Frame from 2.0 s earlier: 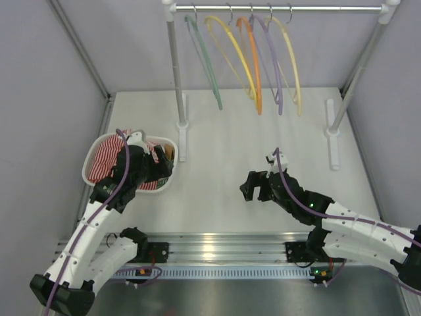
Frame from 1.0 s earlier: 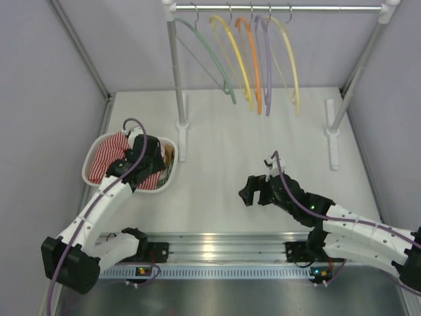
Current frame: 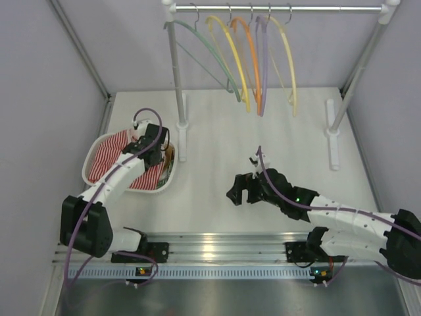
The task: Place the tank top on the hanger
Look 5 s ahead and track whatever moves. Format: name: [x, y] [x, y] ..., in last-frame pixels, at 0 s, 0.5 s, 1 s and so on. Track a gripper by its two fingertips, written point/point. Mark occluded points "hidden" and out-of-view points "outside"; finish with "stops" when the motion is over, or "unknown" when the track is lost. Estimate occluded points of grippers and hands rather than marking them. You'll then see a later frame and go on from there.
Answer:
red and white striped tank top: [124, 162] [126, 162] [129, 162] [130, 163] [130, 163] [130, 163] [135, 159] [152, 143] [176, 121] [203, 123] [218, 166]
pale yellow hanger: [282, 63] [285, 63] [285, 63] [283, 63] [285, 63] [284, 63] [285, 62] [287, 62] [289, 61] [291, 59] [291, 58]
robot's left gripper: [149, 161]/[149, 161] [142, 150]/[142, 150] [135, 156]/[135, 156] [134, 162]/[134, 162] [132, 165]/[132, 165] [131, 167]/[131, 167] [129, 157]/[129, 157] [131, 110]/[131, 110] [142, 63]/[142, 63] [137, 35]/[137, 35] [183, 111]/[183, 111]
robot's right gripper: [227, 193]/[246, 188] [192, 181]/[210, 174] [163, 166]/[182, 160] [155, 158]/[172, 155] [158, 164]/[173, 161] [160, 167]/[165, 166] [167, 157]/[167, 157] [185, 110]/[185, 110] [225, 74]/[225, 74] [260, 48]/[261, 48] [256, 127]/[257, 127]

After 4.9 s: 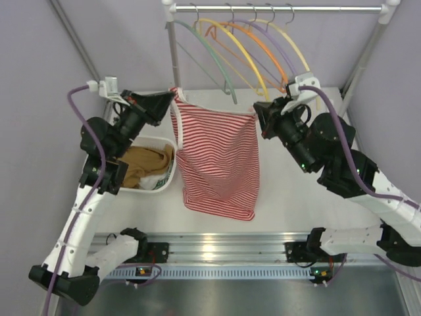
red and white striped tank top: [218, 158] [218, 185] stops
robot's left gripper: [172, 91]/[172, 91] [202, 159]/[202, 159] [203, 184]/[204, 184] [193, 183]/[201, 181] [191, 175]/[199, 173] [189, 174]/[198, 172] stops
robot's right gripper: [255, 103]/[256, 103] [251, 181]/[251, 181] [245, 203]/[251, 202] [240, 189]/[253, 184] [280, 80]/[297, 77] [299, 39]/[317, 38] [288, 44]/[305, 42] [276, 52]/[288, 50] [284, 55]/[288, 55] [285, 55]/[287, 54] [288, 47]/[291, 46]

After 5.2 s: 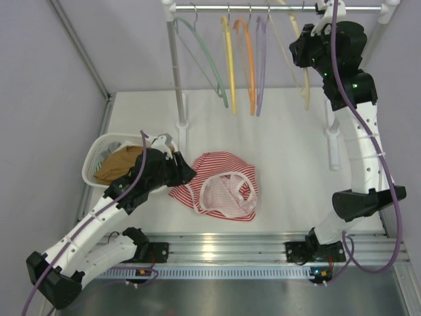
pale yellow hanger: [294, 53] [294, 64] [291, 132] [268, 195] [265, 208] [261, 213] [259, 213] [248, 211] [247, 209] [243, 207] [237, 211]
robot's left gripper: [186, 174]/[196, 173] [186, 175]/[197, 173] [188, 189]/[199, 187] [197, 202]/[207, 202] [198, 204]/[198, 204] [194, 207]/[194, 207] [193, 204]/[193, 204] [197, 197]/[197, 197] [196, 197]/[196, 197] [195, 194]/[195, 194] [194, 190]/[194, 190]
robot's right gripper: [290, 46]/[293, 45] [292, 58]/[294, 58] [287, 128]/[289, 128] [267, 194]/[269, 193] [263, 204]/[265, 203] [260, 211]/[261, 209] [257, 212]/[258, 211] [248, 212]/[249, 210] [249, 208]/[251, 207] [246, 207]/[248, 206] [241, 212]/[242, 210]

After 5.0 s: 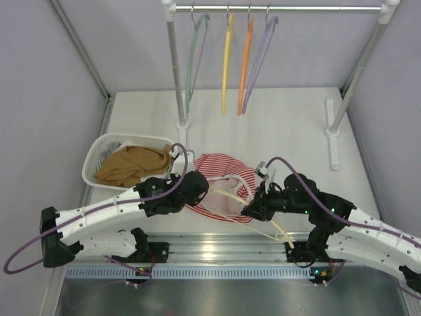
red and white striped tank top: [218, 188] [218, 188] [216, 189] [214, 190] [211, 191] stops
pale yellow hanger: [237, 211] [233, 209] [229, 206] [224, 203] [220, 200] [218, 200] stops
robot's left gripper: [194, 190]/[194, 190] [194, 186]/[194, 186] [192, 184]/[192, 184] [190, 181]/[190, 181] [189, 178]/[191, 178] [185, 171]/[198, 173] [197, 175]/[209, 182] [211, 173]/[224, 182] [218, 179]/[220, 180] stops
robot's right gripper: [241, 212]/[242, 210] [237, 210]/[238, 208] [234, 208]/[235, 206] [229, 205]/[230, 204] [226, 203]/[227, 201] [224, 203]/[225, 201] [224, 204]/[225, 202] [224, 204]/[224, 202] [223, 202]/[223, 201] [222, 202]/[223, 201] [222, 200]/[229, 193]

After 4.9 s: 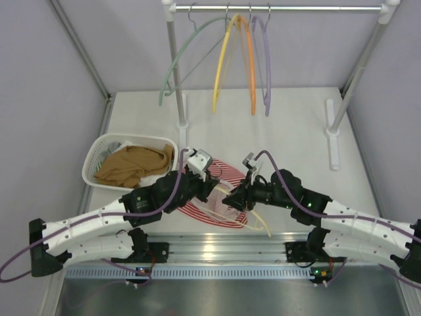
pale yellow hanger: [216, 199] [214, 199] [212, 200] [212, 200] [212, 200] [212, 200] [207, 194] [199, 186] [196, 181] [193, 179] [192, 179]
robot's left gripper: [218, 179]/[218, 179] [215, 180]/[216, 180] [214, 181]/[214, 181] [214, 181]/[214, 181] [214, 181]/[214, 182] [214, 182]/[214, 182] [208, 175]/[208, 176] [199, 167]/[200, 167] [195, 161]/[195, 161] [191, 158]/[192, 159] [188, 160]/[188, 160]
robot's right gripper: [222, 200]/[226, 195] [233, 187]/[244, 180] [243, 197]/[248, 196] [235, 209]/[240, 208] [237, 209]/[243, 208] [237, 207]/[239, 207] [243, 202]/[243, 202] [252, 202]/[252, 202] [256, 199]/[256, 199] [257, 199]/[257, 199] [257, 194]/[257, 194]

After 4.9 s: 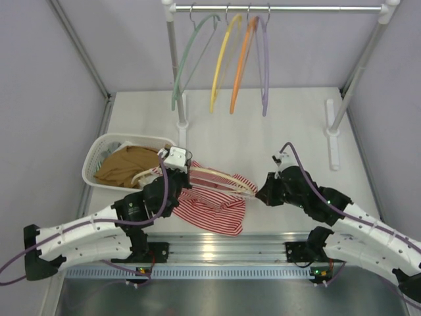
red and white striped tank top: [209, 198] [208, 199] [208, 199] [208, 199] [208, 199] [210, 199] [217, 199] [216, 200] [216, 201] [216, 203] [216, 204]
pale yellow hanger: [193, 179] [190, 180] [190, 180] [190, 180] [191, 180] [198, 176] [209, 170] [208, 171] [209, 173] [214, 174] [220, 172]
robot's left gripper: [188, 160]/[189, 160] [185, 161]/[186, 161] [183, 162]/[184, 162] [184, 163]/[184, 163] [186, 164]/[187, 164] [200, 159]/[201, 159] [209, 151]/[209, 151] [204, 152]/[205, 152] [209, 157]/[209, 157] [213, 152]/[214, 153] [208, 142]/[221, 149]
robot's right gripper: [257, 194]/[257, 194] [256, 193]/[256, 193] [256, 192]/[256, 192] [257, 191]/[257, 191] [256, 189]/[257, 189] [246, 172]/[246, 172] [239, 157]/[250, 155] [248, 166]/[261, 160] [243, 182]/[255, 167] [238, 182]/[241, 178] [246, 182]/[247, 180]

